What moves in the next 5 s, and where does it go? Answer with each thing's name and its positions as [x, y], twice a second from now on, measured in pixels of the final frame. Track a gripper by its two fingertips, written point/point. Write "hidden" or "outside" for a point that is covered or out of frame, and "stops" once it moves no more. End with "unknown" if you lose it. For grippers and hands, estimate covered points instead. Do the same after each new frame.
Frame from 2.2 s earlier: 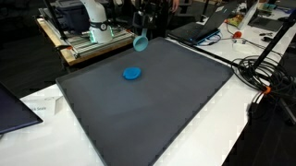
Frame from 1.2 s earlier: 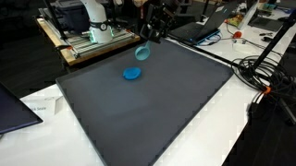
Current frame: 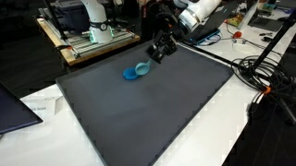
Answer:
teal measuring scoop: [144, 67] [143, 70] [143, 72] [144, 72] [147, 74] [143, 72] [143, 71] [143, 70] [144, 68] [144, 66] [144, 64]
gripper: [152, 54]/[158, 59] [151, 59]/[156, 63] [152, 61]/[156, 66] [153, 60]/[157, 64] [154, 62]/[159, 65] [146, 62]/[152, 61] [143, 62]/[149, 60] [142, 63]/[148, 59] [141, 62]/[147, 56] [140, 60]/[145, 54] [139, 59]/[143, 52]

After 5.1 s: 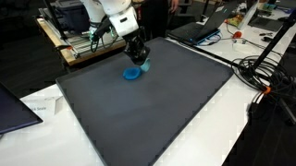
teal measuring scoop: [144, 64] [143, 64] [142, 63] [141, 61] [138, 61] [136, 60] [134, 59] [132, 57] [131, 53] [135, 48] [131, 45]
gripper: [139, 59]/[143, 52] [138, 60]/[142, 53] [136, 62]/[139, 54] [134, 63]/[137, 54] [129, 60]/[130, 51] [127, 63]/[129, 53] [126, 61]/[128, 51] [124, 56]/[127, 47] [124, 49]/[126, 40] [130, 39]/[133, 33] [130, 33]/[135, 29]

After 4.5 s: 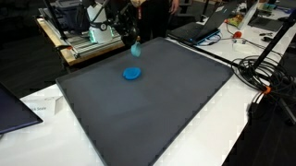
teal measuring scoop: [135, 48] [131, 45] [131, 46] [131, 48] [131, 55] [130, 61] [131, 64] [132, 65] [134, 66] [136, 67] [138, 68]
gripper: [129, 39]/[133, 33] [130, 33]/[134, 29] [129, 33]/[134, 30] [132, 35]/[136, 32] [135, 45]/[138, 42] [136, 54]/[139, 51] [139, 58]/[141, 55] [140, 60]/[142, 56] [142, 61]/[144, 58] [143, 63]/[146, 59] [145, 63]/[148, 59]

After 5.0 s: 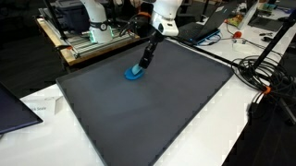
teal measuring scoop: [138, 68] [144, 70] [150, 72] [151, 72] [153, 71] [154, 70] [154, 69] [154, 66] [155, 64] [158, 63] [161, 63]
blue play dough: [134, 73] [140, 75] [146, 77] [148, 78] [150, 78] stops
gripper: [145, 63]/[148, 59] [151, 63]/[154, 59] [155, 64]/[157, 60] [158, 64]/[160, 60] [158, 62]/[160, 58] [158, 60]/[160, 56] [157, 58]/[159, 54] [158, 55]/[160, 51] [156, 48]/[159, 45] [157, 45]/[160, 41] [159, 51]/[163, 47]

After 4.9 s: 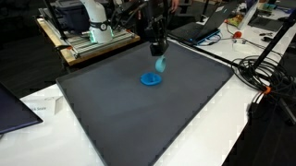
teal measuring scoop: [160, 62] [162, 69] [163, 74] [163, 76] [165, 78] [163, 81] [162, 82] [158, 85] [153, 86] [148, 88] [143, 79]
gripper: [158, 50]/[163, 46] [159, 60]/[164, 55] [161, 66]/[166, 61] [161, 67]/[166, 62] [162, 68]/[167, 63] [157, 74]/[163, 68] [153, 79]/[159, 71] [148, 85]/[154, 77] [141, 87]/[147, 79] [135, 88]/[141, 80] [130, 79]/[136, 70]

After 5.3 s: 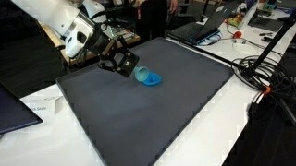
teal measuring scoop: [140, 73] [143, 60] [143, 56] [141, 54] [145, 52] [154, 49] [158, 54] [161, 60] [164, 65] [164, 70] [163, 74]
gripper: [125, 71]/[131, 62] [130, 57]/[136, 48] [132, 50]/[138, 43] [133, 44]/[139, 39] [141, 39]/[147, 35] [153, 34]/[158, 31] [163, 40]/[167, 38] [166, 47]/[170, 44] [169, 52]/[174, 50] [173, 59]/[176, 58] [172, 62]/[175, 62]

